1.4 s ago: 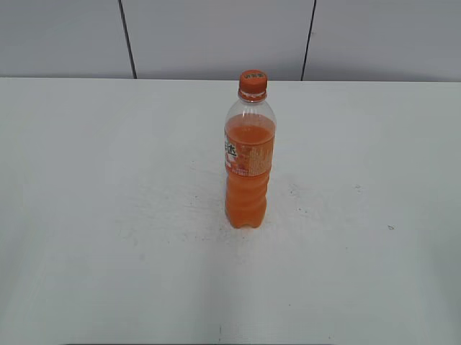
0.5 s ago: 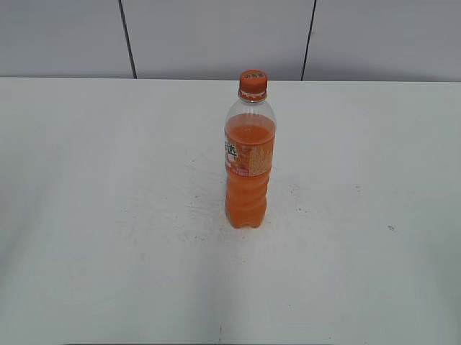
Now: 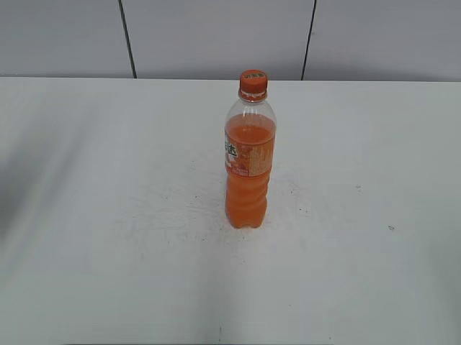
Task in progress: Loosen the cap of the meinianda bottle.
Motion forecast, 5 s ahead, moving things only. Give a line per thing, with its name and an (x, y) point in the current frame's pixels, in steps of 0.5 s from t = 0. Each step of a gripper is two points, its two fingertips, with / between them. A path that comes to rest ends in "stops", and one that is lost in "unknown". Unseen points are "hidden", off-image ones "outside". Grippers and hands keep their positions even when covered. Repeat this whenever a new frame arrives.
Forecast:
robot's left gripper: outside (59, 37)/(96, 47) (108, 99)/(127, 119) (180, 131)/(188, 166) (238, 162)/(241, 198) (275, 171)/(279, 201) (276, 171)/(280, 192) stops

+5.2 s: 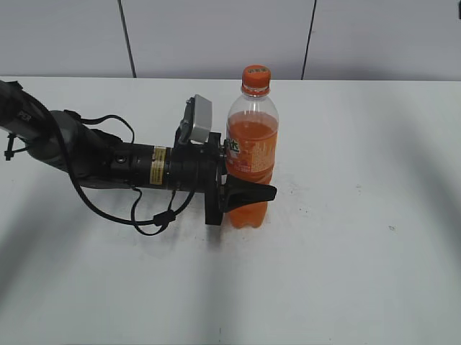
robot's right gripper: (458, 19)/outside (306, 38)/(343, 46) (258, 52)/(298, 63) (237, 63)/(276, 74) (233, 83)/(271, 92) (239, 84)/(266, 91) (239, 84)/(266, 91) (237, 83)/(266, 90) (235, 74)/(264, 81) (238, 76)/(266, 83) (241, 80)/(263, 81)

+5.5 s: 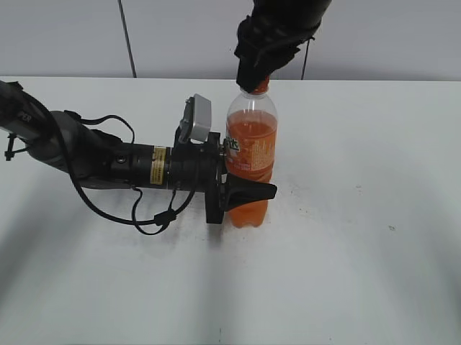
orange bottle cap: (256, 75) (257, 66) (333, 81) (426, 105) (441, 177) (423, 226) (415, 230) (407, 233) stops
robot's left gripper: (277, 168)/(281, 188) (277, 168)/(281, 188) (277, 168)/(281, 188) (277, 168)/(281, 188) (277, 168)/(281, 188) (277, 168)/(281, 188) (277, 168)/(281, 188) (277, 167)/(281, 188) (277, 154)/(284, 185) (287, 77)/(293, 113) outside
robot's right gripper: (246, 87)/(256, 74) (250, 80)/(257, 65) (271, 38)/(285, 26) (407, 91)/(426, 88) (433, 205)/(453, 205) (408, 227)/(426, 229) (401, 231)/(425, 234) (393, 202)/(428, 208) (396, 156)/(431, 163) (407, 116)/(443, 123) (432, 95)/outside

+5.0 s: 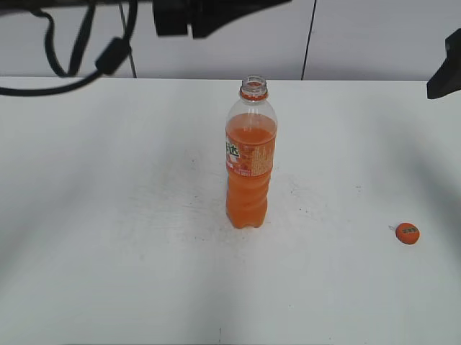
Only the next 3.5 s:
robot's left gripper: outside outside (20, 30)/(68, 38) (12, 145)/(59, 151) outside outside stops
robot's right gripper: (432, 95)/outside outside outside outside outside outside stops

